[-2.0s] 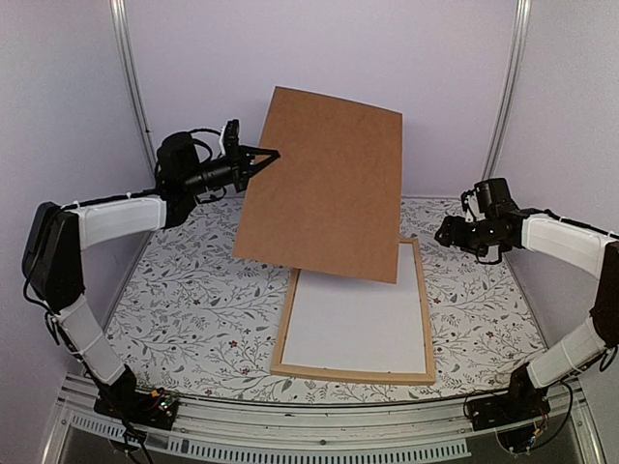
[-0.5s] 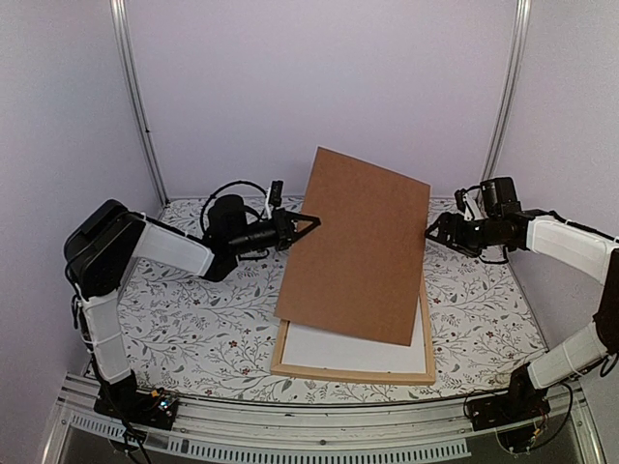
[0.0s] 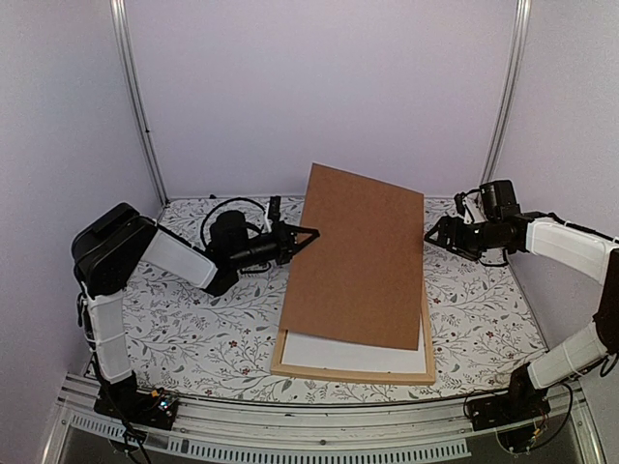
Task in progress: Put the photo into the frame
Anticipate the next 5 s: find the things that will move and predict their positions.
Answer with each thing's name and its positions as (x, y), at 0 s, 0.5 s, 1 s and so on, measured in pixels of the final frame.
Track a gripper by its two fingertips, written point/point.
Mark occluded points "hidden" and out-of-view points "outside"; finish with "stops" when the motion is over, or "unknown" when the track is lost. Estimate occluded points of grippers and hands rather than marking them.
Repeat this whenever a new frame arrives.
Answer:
brown backing board: (359, 259) (360, 271) (363, 277) (360, 283) (359, 288) stops
robot's left gripper: (317, 234)/(317, 233) (318, 245)/(318, 244) (320, 253)/(321, 253) (317, 260)/(317, 260) (317, 262)/(317, 262) (316, 271)/(318, 270) stops
robot's right gripper: (426, 237)/(448, 247) (426, 241)/(447, 250) (426, 245)/(448, 255) (426, 248)/(448, 258) (426, 251)/(448, 260) (425, 254)/(447, 263) (423, 255)/(444, 266) (417, 256)/(438, 266) (412, 233)/(430, 242) (406, 233)/(420, 241) (411, 230)/(419, 237)

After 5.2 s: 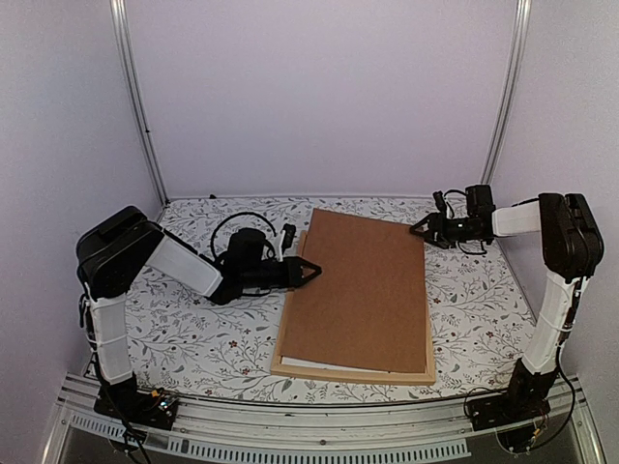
brown backing board: (361, 291) (360, 293) (360, 293) (359, 295) (359, 296) (358, 297) (357, 298) (357, 299) (357, 300) (356, 301) (351, 300)
robot's left gripper: (313, 271)/(319, 271) (310, 277)/(319, 276) (309, 278)/(319, 277) (308, 279)/(318, 278) (304, 281)/(317, 281) (300, 281)/(315, 282) (299, 282)/(316, 283) (298, 281)/(316, 282) (298, 281)/(317, 283) (298, 281)/(320, 283) (291, 277)/(322, 280)
robot's right gripper: (411, 230)/(419, 236) (410, 228)/(418, 234) (410, 228)/(418, 234) (410, 228)/(417, 234) (409, 229)/(416, 235) (406, 233)/(413, 239) (405, 236)/(413, 242) (406, 240)/(416, 246) stops

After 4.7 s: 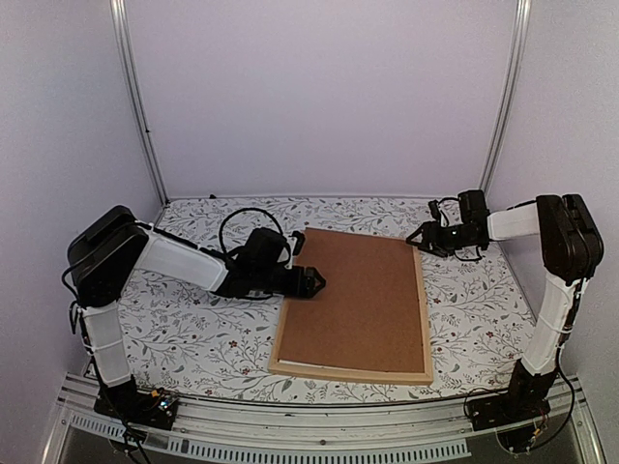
brown backing board: (355, 301) (348, 300) (341, 300) (338, 302) (338, 303) (338, 303) (338, 303) (338, 303) (339, 303) (344, 303) (344, 303)
wooden picture frame: (353, 305) (346, 305) (339, 305) (337, 304) (337, 304) (337, 304) (337, 304) (337, 304) (339, 305) (344, 304) (344, 304)
white photo sheet: (354, 304) (347, 304) (340, 303) hidden hidden hidden hidden hidden hidden hidden hidden
robot's left gripper: (296, 280)/(321, 283) (289, 277)/(320, 280) (280, 278)/(312, 282) (273, 279)/(307, 283) (272, 275)/(306, 279) (256, 263)/(288, 262) (264, 273)/(292, 270) (267, 281)/(293, 277) (270, 298)/(296, 296) (268, 307)/(296, 309) (260, 242)/(289, 245)
robot's right gripper: (407, 241)/(419, 247) (408, 244)/(419, 250) (408, 245)/(419, 252) (407, 246)/(419, 252) (405, 252)/(417, 258) (396, 255)/(413, 262) (390, 271)/(409, 278) (388, 276)/(407, 284) (385, 273)/(404, 280) (370, 243)/(390, 248) (396, 240)/(419, 243)

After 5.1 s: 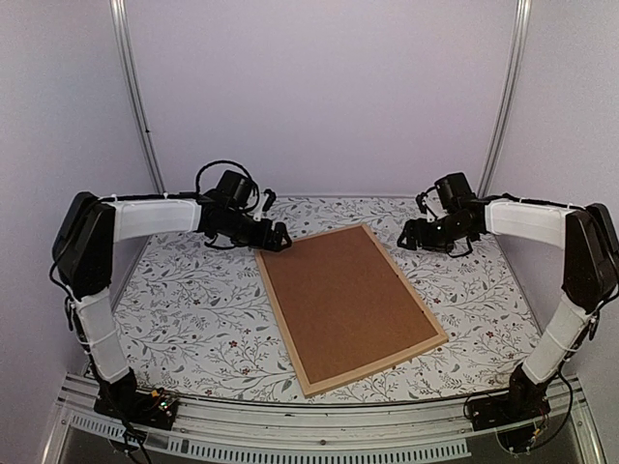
brown backing board: (344, 303) (344, 303) (344, 303) (344, 305) (345, 314) (346, 317) (346, 317) (346, 317) (341, 313) (343, 311) (345, 309)
wooden picture frame: (344, 304) (344, 304) (344, 305) (344, 307) (345, 316) (346, 319) (346, 319) (346, 319) (341, 315) (343, 313) (345, 311)
robot's left gripper: (261, 241)/(290, 244) (266, 239)/(293, 245) (266, 246)/(292, 253) (265, 251)/(290, 258) (258, 266)/(284, 274) (258, 269)/(284, 276) (258, 269)/(284, 276) (257, 270)/(284, 276) (248, 277)/(276, 284) (247, 301)/(277, 310) (246, 302)/(277, 312)
robot's right gripper: (398, 244)/(422, 246) (408, 278)/(431, 283) (408, 281)/(431, 286) (412, 289)/(436, 295) (419, 294)/(445, 301) (433, 311)/(462, 321) (435, 334)/(463, 347) (424, 336)/(452, 349) (419, 321)/(448, 333) (419, 292)/(447, 299) (418, 291)/(446, 297)

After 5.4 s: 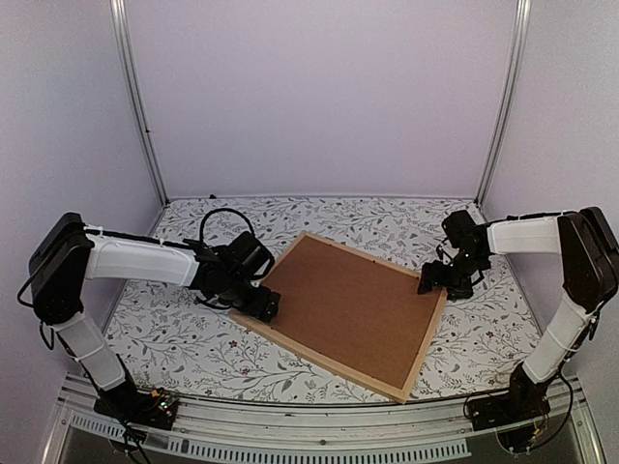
robot's left gripper: (247, 301)/(277, 313) (247, 295)/(279, 309) (265, 283)/(299, 297) (252, 282)/(287, 295) (223, 299)/(258, 305) (226, 291)/(255, 290) (232, 293)/(252, 290) (238, 293)/(256, 292) (242, 292)/(259, 292) (245, 301)/(263, 302) (252, 337)/(270, 342)
robot's right gripper: (418, 291)/(446, 297) (417, 289)/(445, 295) (413, 288)/(441, 293) (419, 278)/(448, 282) (419, 283)/(448, 286) (415, 284)/(443, 288) (415, 288)/(443, 292) (412, 291)/(440, 295) (412, 292)/(440, 295) (413, 287)/(442, 290) (404, 263)/(432, 266)

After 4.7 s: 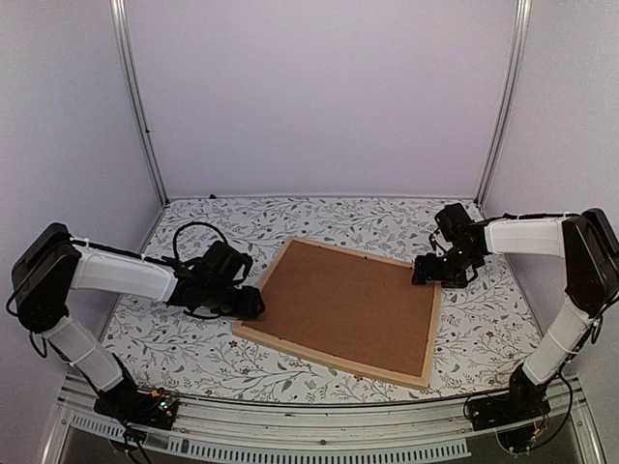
robot's left gripper: (246, 309)/(264, 310) (247, 340)/(270, 348) (234, 307)/(264, 313) (232, 295)/(258, 297) (233, 297)/(257, 299) (234, 315)/(259, 319) (237, 320)/(262, 324) (237, 320)/(263, 324) (235, 314)/(263, 325) (235, 309)/(263, 325) (239, 299)/(273, 313)
robot's right gripper: (412, 282)/(441, 286) (403, 260)/(431, 261) (418, 266)/(448, 267) (423, 292)/(449, 295) (420, 298)/(446, 301) (420, 303)/(446, 306) (415, 303)/(440, 308) (414, 302)/(438, 307) (412, 301)/(437, 306) (412, 300)/(436, 304) (407, 299)/(433, 303)

